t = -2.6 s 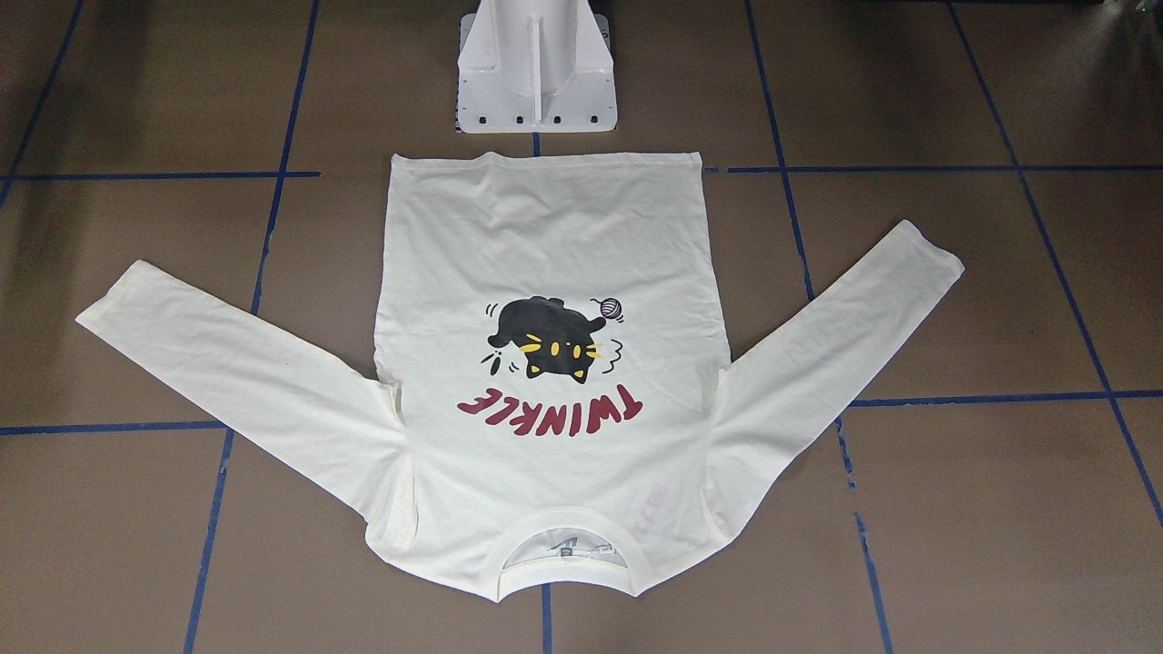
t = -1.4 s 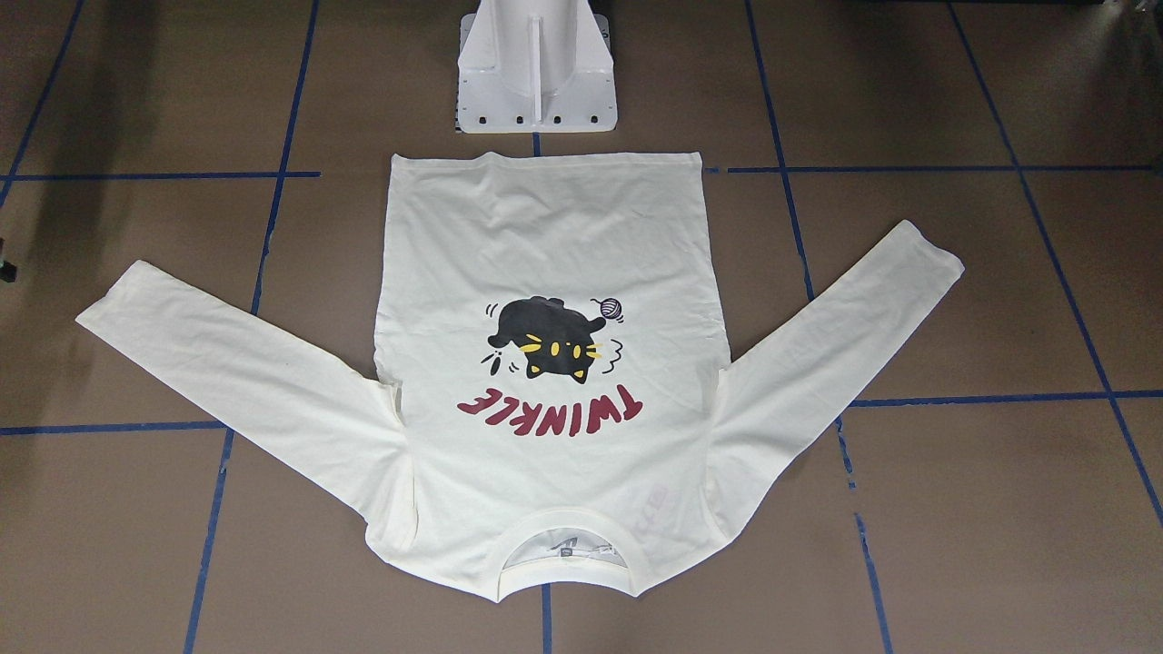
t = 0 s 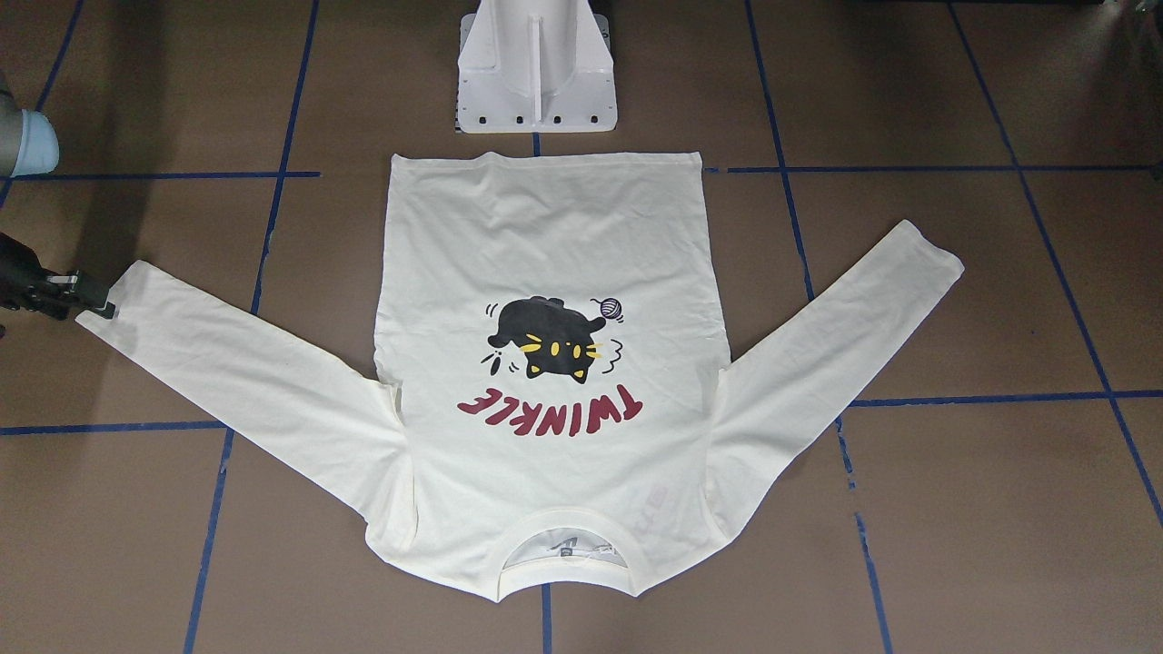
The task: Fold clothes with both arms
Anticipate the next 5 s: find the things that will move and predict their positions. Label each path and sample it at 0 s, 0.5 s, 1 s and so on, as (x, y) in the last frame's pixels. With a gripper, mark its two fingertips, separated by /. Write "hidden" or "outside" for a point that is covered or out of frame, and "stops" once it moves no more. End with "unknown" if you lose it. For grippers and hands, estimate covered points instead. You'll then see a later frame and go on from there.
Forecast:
white long-sleeve cat shirt: (551, 376) (551, 376) (558, 378) (566, 380) (577, 380) stops
robot's left gripper: outside/(1160, 180) outside/(1160, 179) outside/(1159, 177) outside/(1159, 178) outside/(1159, 179) outside/(1157, 178) outside/(1115, 206) (1044, 257)/(988, 253) (988, 270)/(939, 265) (968, 272)/(937, 269) (934, 262)/(932, 262)
robot's right gripper: (111, 316)/(65, 317) (108, 323)/(104, 323) (183, 317)/(182, 317) (428, 330)/(427, 330) (683, 338)/(680, 339) (773, 335)/(744, 335) (747, 348)/(675, 344) (497, 365)/(436, 355) (411, 355)/(352, 345) stops

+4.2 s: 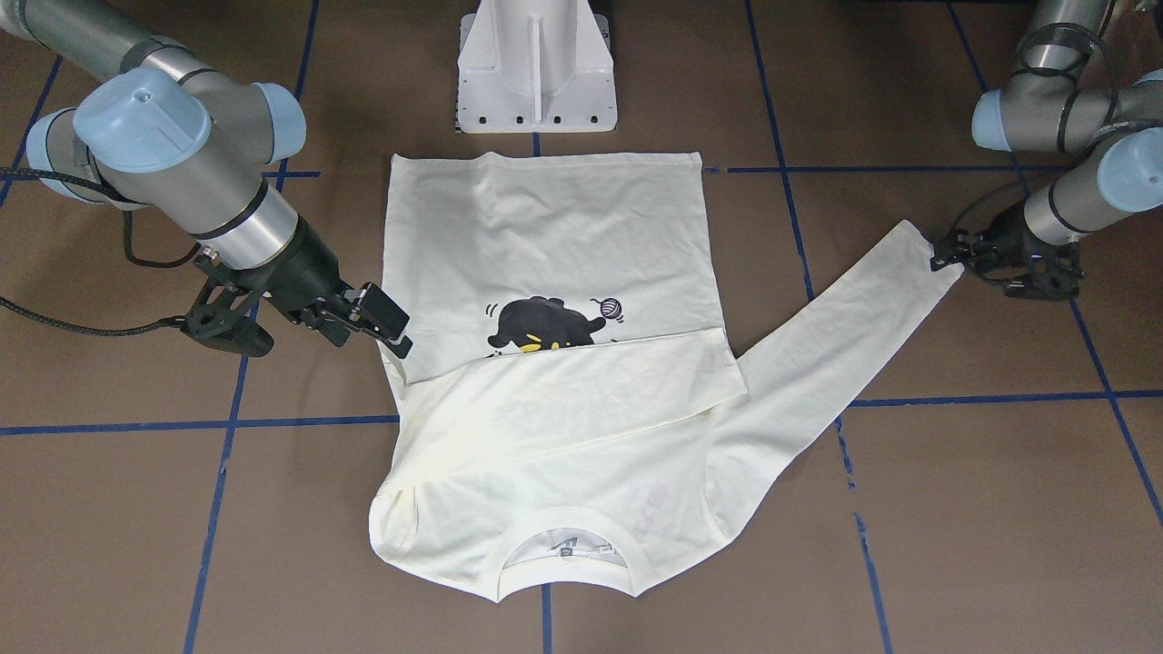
white long-sleeve cat shirt: (580, 378) (580, 378) (573, 380) (566, 382) (558, 383) stops
robot's left gripper: (978, 271)/(934, 267) (949, 271)/(941, 270) (902, 245)/(901, 245) (726, 253)/(725, 252) (437, 332)/(435, 332) (380, 353)/(351, 354) (509, 292)/(458, 288) (658, 266)/(606, 255) (696, 270)/(644, 260) stops
robot's right gripper: (407, 353)/(349, 344) (403, 351)/(346, 342) (390, 343)/(332, 335) (266, 335)/(210, 329) (153, 333)/(94, 331) (146, 332)/(87, 329) (243, 309)/(188, 304) (421, 226)/(374, 220) (437, 178)/(396, 170) (416, 168)/(379, 159) (399, 166)/(387, 163)

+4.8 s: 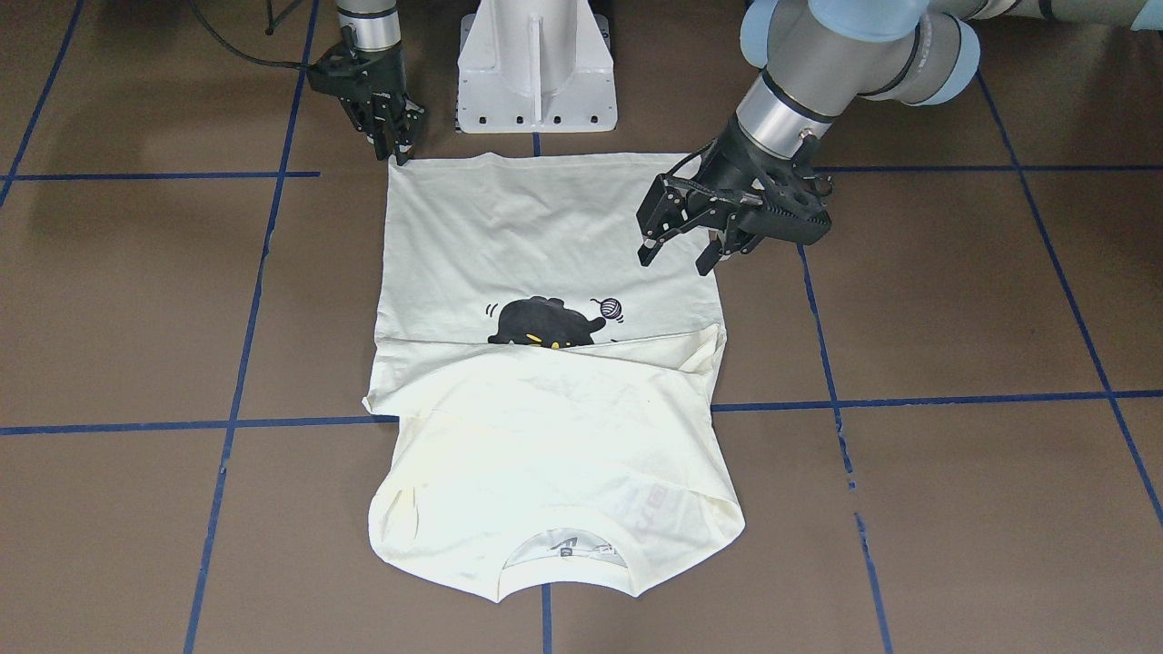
robot's left gripper: (697, 273)/(643, 263) (704, 272)/(650, 264) (717, 209)/(672, 216) (715, 163)/(681, 177) (716, 156)/(684, 172) (713, 157)/(686, 170) (709, 159)/(690, 168) (709, 158)/(690, 167) (703, 160)/(695, 164) (687, 134)/(687, 135) (701, 91)/(700, 91)
robot's right gripper: (406, 168)/(381, 161) (395, 163)/(395, 163) (405, 144)/(404, 144) (409, 139)/(409, 139) (409, 139)/(409, 139) (410, 138)/(410, 138) (410, 138)/(410, 138) (410, 138)/(410, 138) (410, 139)/(409, 139) (412, 133)/(411, 133) (412, 114)/(412, 114)

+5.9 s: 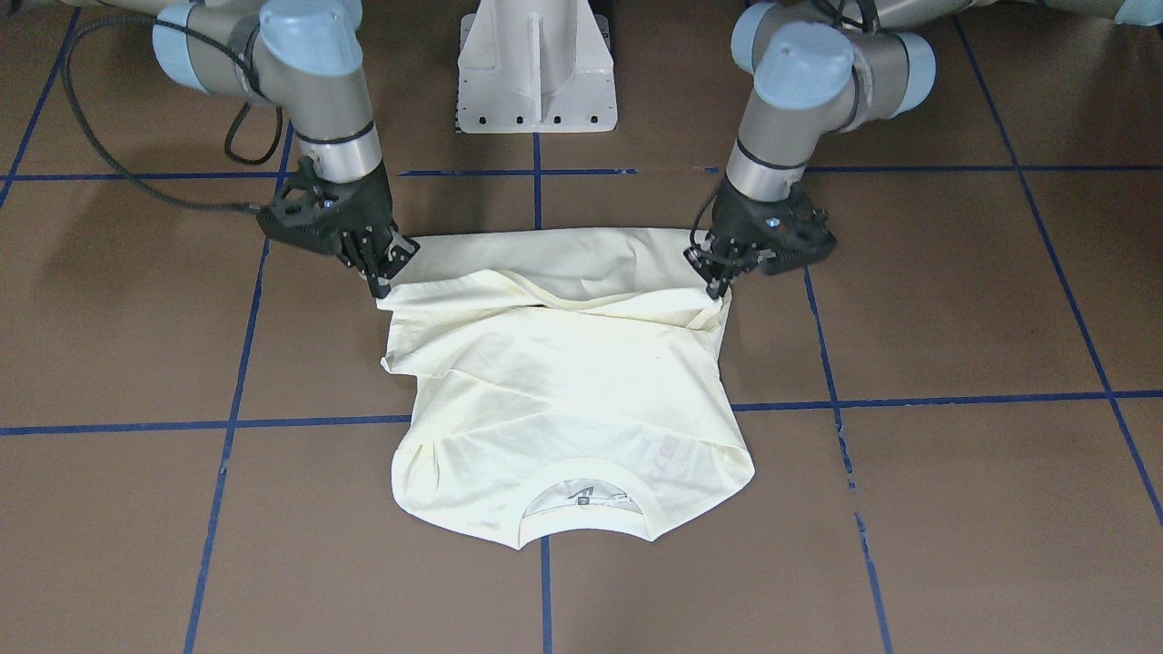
white long-sleeve cat shirt: (565, 380) (572, 394) (578, 409) (581, 418) (581, 420) (581, 420) (581, 420) (581, 420) (550, 373) (514, 320) (488, 273)
robot's left gripper: (716, 301)/(716, 301) (784, 422)/(783, 422) (807, 451)/(806, 451) (810, 456)/(807, 457) (811, 454)/(792, 459) (813, 453)/(794, 458) (815, 451)/(796, 457) (815, 452)/(796, 457) (819, 451)/(800, 457) (813, 449)/(793, 454) (757, 411)/(726, 412)
robot's right gripper: (383, 298)/(383, 298) (375, 436)/(374, 436) (382, 491)/(381, 491) (393, 502)/(392, 502) (417, 477)/(393, 469) (414, 386)/(384, 376) (411, 349)/(380, 337) (417, 340)/(390, 330) (410, 327)/(409, 327) (402, 219)/(401, 218) (423, 61)/(422, 60)

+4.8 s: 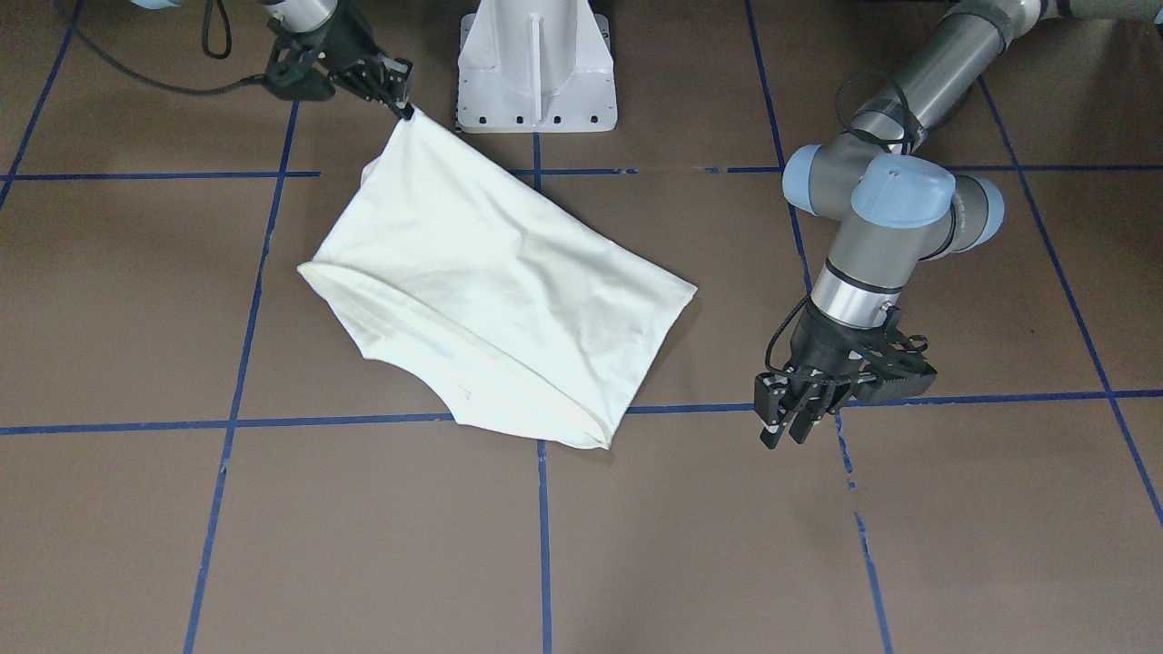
white long-sleeve cat shirt: (494, 291) (481, 250) (472, 223) (472, 223) (472, 223) (475, 227) (512, 270) (549, 313) (575, 344) stops
robot's left gripper: (791, 441)/(766, 445) (710, 357)/(677, 357) (671, 267)/(626, 275) (654, 233)/(617, 246) (652, 237)/(623, 248) (647, 245)/(636, 249) (655, 260)/(655, 260) (700, 341)/(700, 341) (708, 476)/(700, 479) (729, 380)/(693, 386) (749, 353)/(714, 358)
robot's right gripper: (411, 118)/(410, 118) (422, 51)/(412, 50) (409, 110)/(365, 98) (363, 181)/(320, 166) (362, 191)/(318, 175) (363, 191)/(319, 176) (364, 191)/(320, 176) (365, 192)/(321, 177) (400, 199)/(355, 186) (475, 241)/(423, 229) (518, 248)/(459, 248)

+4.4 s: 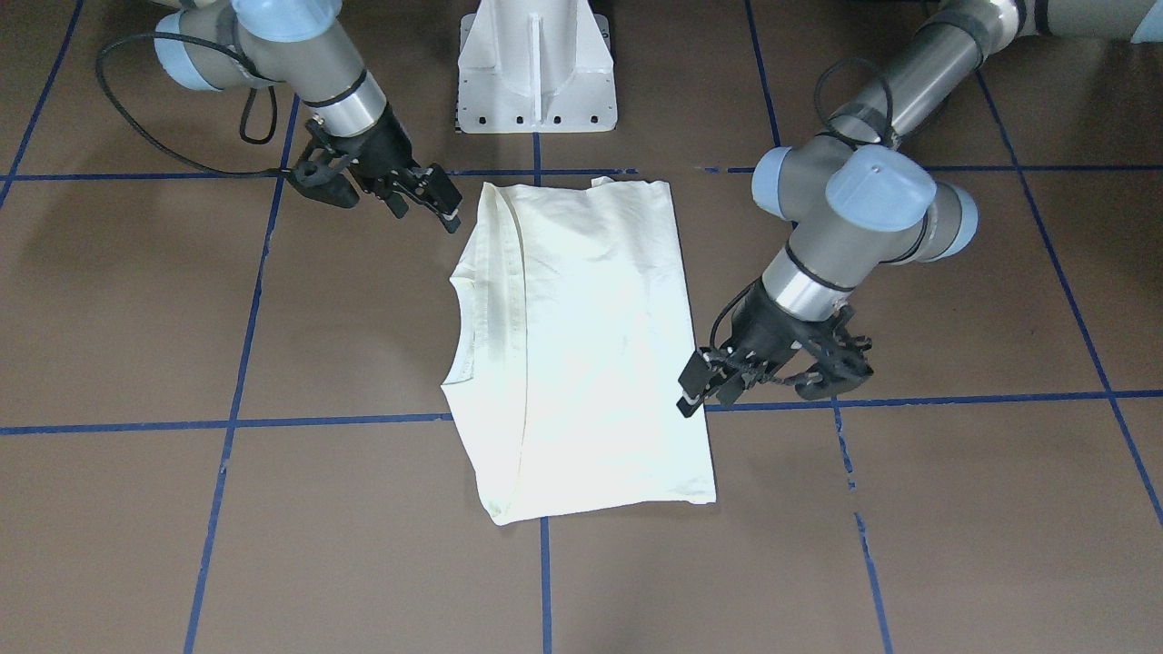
robot's left gripper: (718, 409)/(682, 417) (747, 354)/(712, 359) (751, 353)/(715, 358) (752, 355)/(717, 360) (752, 354)/(717, 359) (752, 353)/(717, 358) (754, 353)/(719, 358) stops
robot's right gripper: (454, 230)/(406, 217) (514, 251)/(456, 247) (514, 240)/(455, 246) (519, 232)/(462, 241) (473, 234)/(417, 246) (455, 223)/(396, 233) (505, 208)/(453, 202) (521, 210)/(488, 200) (523, 207)/(490, 196) (513, 210)/(485, 200) (500, 207)/(497, 206)

